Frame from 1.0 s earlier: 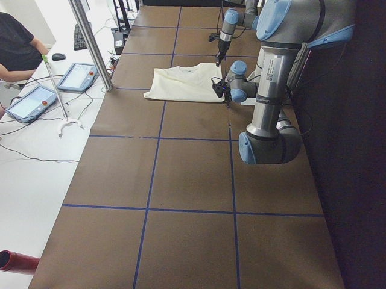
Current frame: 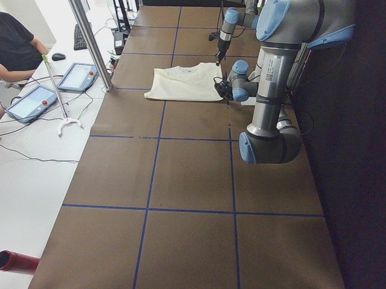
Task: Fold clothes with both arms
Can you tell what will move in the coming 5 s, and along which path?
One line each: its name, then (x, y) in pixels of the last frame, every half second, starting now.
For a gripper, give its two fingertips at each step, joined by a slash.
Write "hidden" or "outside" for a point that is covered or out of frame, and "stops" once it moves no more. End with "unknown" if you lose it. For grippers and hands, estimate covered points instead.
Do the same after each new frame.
cream shirt: (188, 84) (185, 84) (183, 84) (181, 84) stops
robot's left gripper: (224, 98)/(224, 98) (226, 81)/(226, 80) (199, 72)/(198, 72) (178, 81)/(178, 80) (172, 87)/(172, 87) (164, 93)/(164, 93) (164, 88)/(163, 81) (178, 86)/(178, 84) (186, 97)/(186, 97) (185, 94)/(185, 94) (180, 100)/(180, 99)
robot's right gripper: (217, 66)/(217, 65) (221, 58)/(221, 58) (203, 52)/(204, 52) (184, 56)/(184, 56) (178, 63)/(178, 63) (173, 69)/(173, 69) (171, 69)/(172, 69) (170, 61)/(175, 58) (170, 56)/(177, 52) (170, 53)/(178, 50) (176, 45)/(182, 41)

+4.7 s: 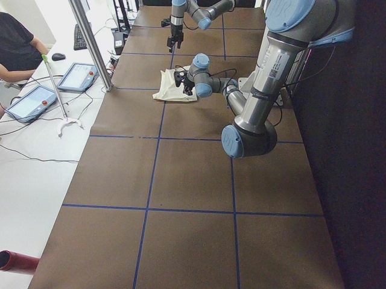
robot's left gripper: (184, 92)/(184, 92) (175, 106)/(175, 106) (149, 129)/(149, 129) (141, 170)/(142, 169) (159, 197)/(165, 178) (161, 196)/(167, 175) (165, 194)/(171, 174) (171, 198)/(176, 177) (178, 201)/(181, 180) stops
robot's right gripper: (171, 52)/(179, 48) (177, 40)/(182, 35) (181, 19)/(183, 13) (187, 8)/(187, 2) (190, 8)/(190, 3) (190, 8)/(191, 3) stops

